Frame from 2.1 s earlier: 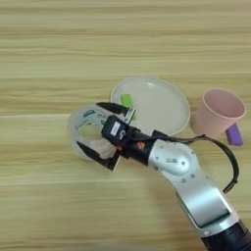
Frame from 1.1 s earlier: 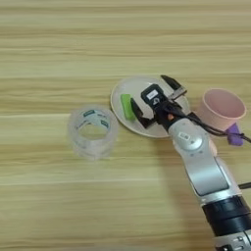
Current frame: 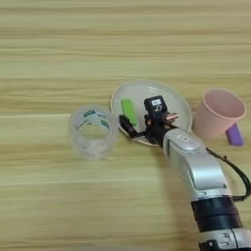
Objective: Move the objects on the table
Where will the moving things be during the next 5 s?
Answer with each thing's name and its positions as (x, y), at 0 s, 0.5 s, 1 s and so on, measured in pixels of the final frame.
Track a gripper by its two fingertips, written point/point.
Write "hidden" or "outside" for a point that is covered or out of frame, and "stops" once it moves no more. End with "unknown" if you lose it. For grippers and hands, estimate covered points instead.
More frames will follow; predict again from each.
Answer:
green block: (129, 112) (130, 125) (130, 128) (130, 129) (131, 127) (134, 125) (134, 124) (166, 107) (219, 80) (249, 64) hidden
white plate: (151, 113) (154, 126) (155, 130) stops
clear tape roll: (93, 132) (90, 133) (89, 133) stops
black robot gripper: (120, 115)/(152, 102) (120, 130)/(153, 115) (120, 133)/(153, 118) (118, 132)/(151, 117) (121, 129)/(149, 117) (126, 127)/(143, 120) (128, 126)/(140, 122) (161, 110)/(170, 106) (214, 83)/(221, 80) (247, 67)/(249, 65) outside

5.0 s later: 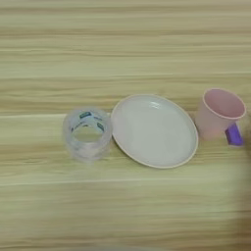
white plate: (155, 131) (155, 131) (155, 131) (155, 131) (155, 131) (155, 131) (155, 131) (155, 131) (155, 131) (154, 127) (151, 119)
black robot gripper: outside outside (240, 118)/(249, 117) outside outside (179, 63)/(214, 53) (136, 85)/(178, 73) (121, 111)/(159, 103) (126, 123)/(162, 116) (124, 118)/(159, 112) (122, 102)/(156, 98)

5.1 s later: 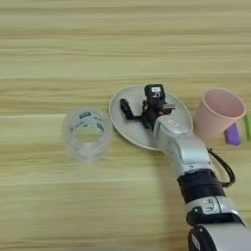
white plate: (151, 118) (140, 103) (137, 102) (135, 100) (135, 101) (135, 102) (136, 105) stops
black robot gripper: (122, 99)/(155, 96) (115, 86)/(148, 84) (111, 86)/(144, 83) (107, 87)/(139, 83) (107, 93)/(140, 88) (109, 102)/(143, 96) (116, 88)/(152, 82) (111, 92)/(146, 82) (93, 118)/(125, 102) (89, 127)/(121, 110) (91, 126)/(119, 109)

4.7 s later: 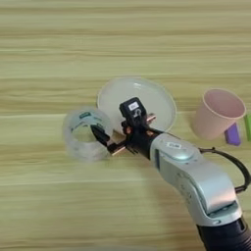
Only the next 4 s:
white plate: (137, 107) (137, 107) (138, 106) (139, 105) (143, 101) (145, 99) stops
clear tape roll: (88, 134) (88, 134) (91, 136) (95, 135) (93, 114) (101, 93) (123, 79) (141, 80) (149, 85)
black robot gripper: (91, 125)/(122, 109) (91, 127)/(117, 109) (96, 125)/(113, 115) (103, 119)/(112, 112) (105, 101)/(113, 95) (115, 82)/(124, 77) (139, 69)/(148, 66) (157, 71)/(167, 69) (164, 76)/(174, 74)

